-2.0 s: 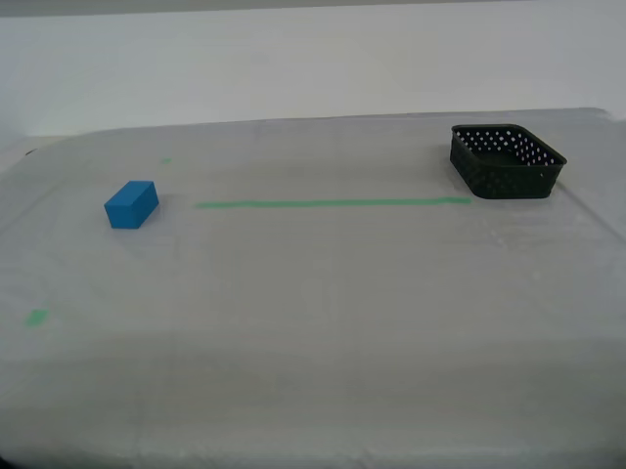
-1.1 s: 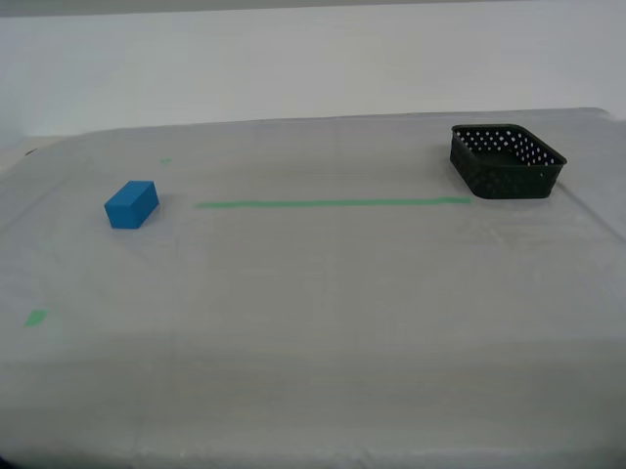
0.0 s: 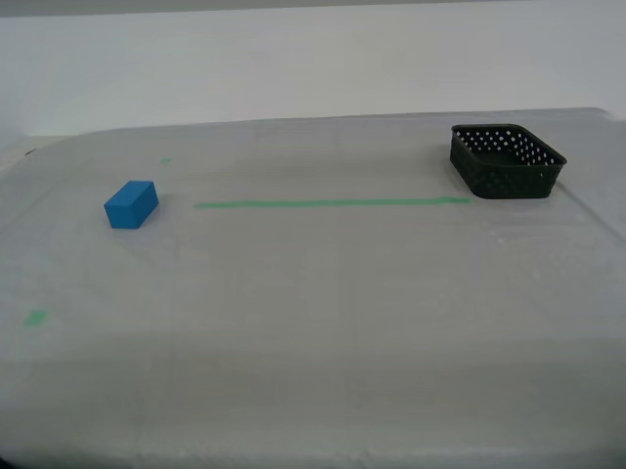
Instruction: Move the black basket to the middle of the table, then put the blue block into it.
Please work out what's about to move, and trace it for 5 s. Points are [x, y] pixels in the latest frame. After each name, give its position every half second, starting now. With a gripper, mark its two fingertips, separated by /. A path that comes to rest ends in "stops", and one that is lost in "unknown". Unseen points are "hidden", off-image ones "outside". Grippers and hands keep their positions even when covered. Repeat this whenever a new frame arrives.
right gripper: outside outside outside outside outside outside outside [597, 27]/[611, 27] [579, 43]/[610, 43] [560, 58]/[609, 58] [544, 82]/[602, 82]

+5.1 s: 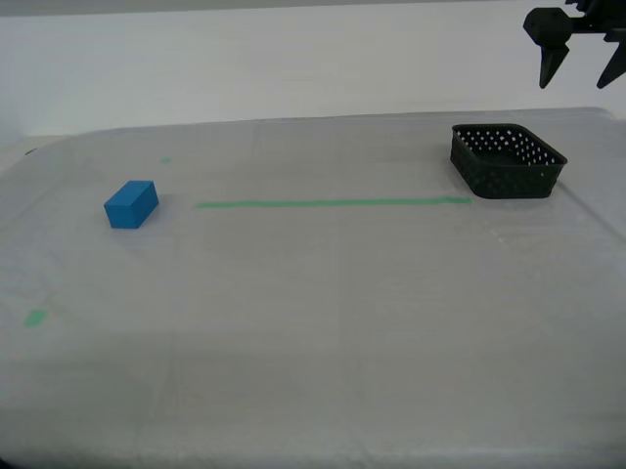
black perforated basket: [507, 162] [507, 162] [507, 162] [507, 162] [507, 162] [507, 162] [507, 162] [508, 161] [508, 138] [450, 129] [392, 121]
right gripper: [542, 88]/[600, 88] [536, 105]/[591, 106] [518, 131]/[568, 132] [511, 159]/[558, 161] [513, 166]/[559, 168] [515, 166]/[555, 168] [523, 165]/[545, 166] [532, 164]/[536, 164] [537, 139]/[541, 139] [482, 131]/[486, 131] [426, 123]/[431, 123]

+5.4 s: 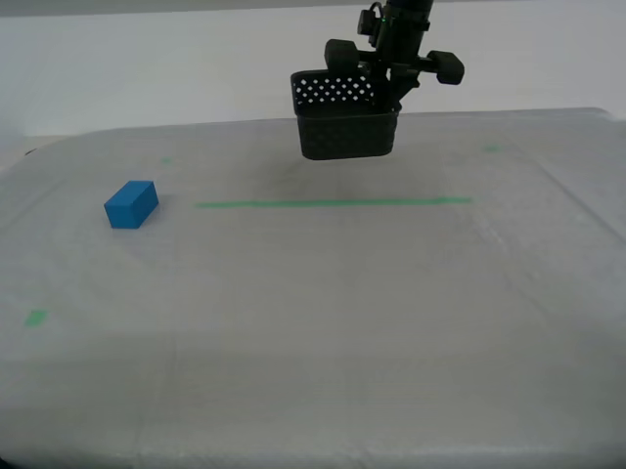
black perforated basket: [345, 114] [328, 138] [328, 159] [338, 172] [336, 198] [335, 205] stops
right gripper: [381, 117]/[386, 117] [365, 135]/[370, 135] [365, 154]/[370, 154] [376, 167]/[381, 168] [376, 190]/[381, 191] [365, 197]/[385, 199] [350, 196]/[396, 200] [347, 183]/[400, 188] [365, 153]/[424, 153] [424, 135]/[485, 132] [484, 132]/[548, 131]

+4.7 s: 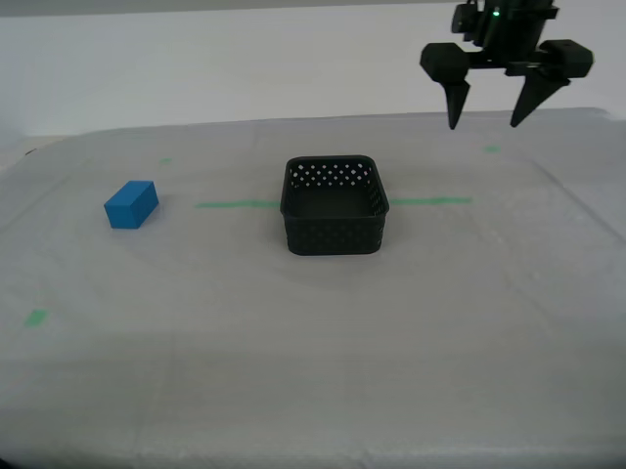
left gripper: outside outside outside outside outside outside outside [40, 5]/[45, 4] [43, 24]/[48, 23] [47, 44]/[53, 42] [54, 50]/[60, 48]
right gripper: [452, 129]/[514, 126] [506, 134]/[572, 134] [548, 139]/[617, 140] stops

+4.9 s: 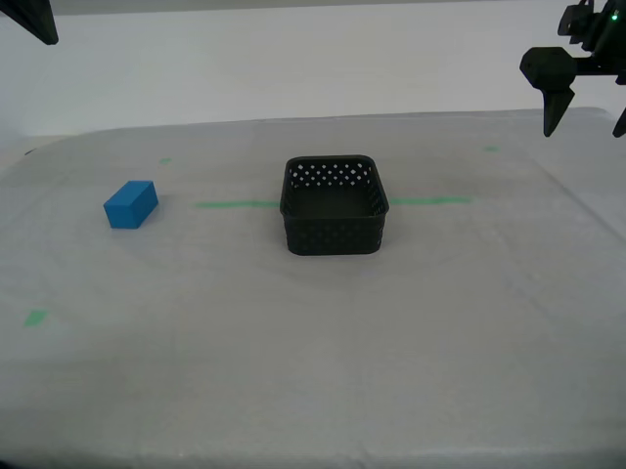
left gripper: [50, 44]/[56, 42] [72, 77]/[77, 76] [78, 90]/[91, 89] [66, 89]/[105, 87] [56, 87]/[116, 84] [53, 91]/[117, 89] [72, 128]/[130, 128] [84, 149]/[139, 149] [94, 161]/[149, 160] [100, 176]/[153, 175] [105, 187]/[157, 186]

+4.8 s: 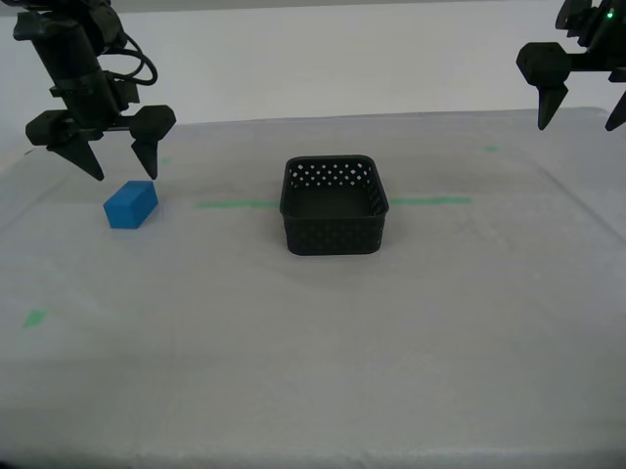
blue block: [131, 204] [131, 204] [131, 204] [131, 204] [131, 204] [131, 204] [131, 204] [133, 204] [135, 199] [134, 178] [171, 152]
left gripper: [102, 180]/[155, 179] [109, 195]/[160, 194] [110, 195]/[161, 195] [116, 208]/[167, 208] [116, 209]/[163, 209] [116, 209]/[159, 210] [116, 210]/[155, 211] [118, 210]/[152, 210] [119, 205]/[150, 204] [117, 184]/[151, 183] [155, 158]/[189, 155]

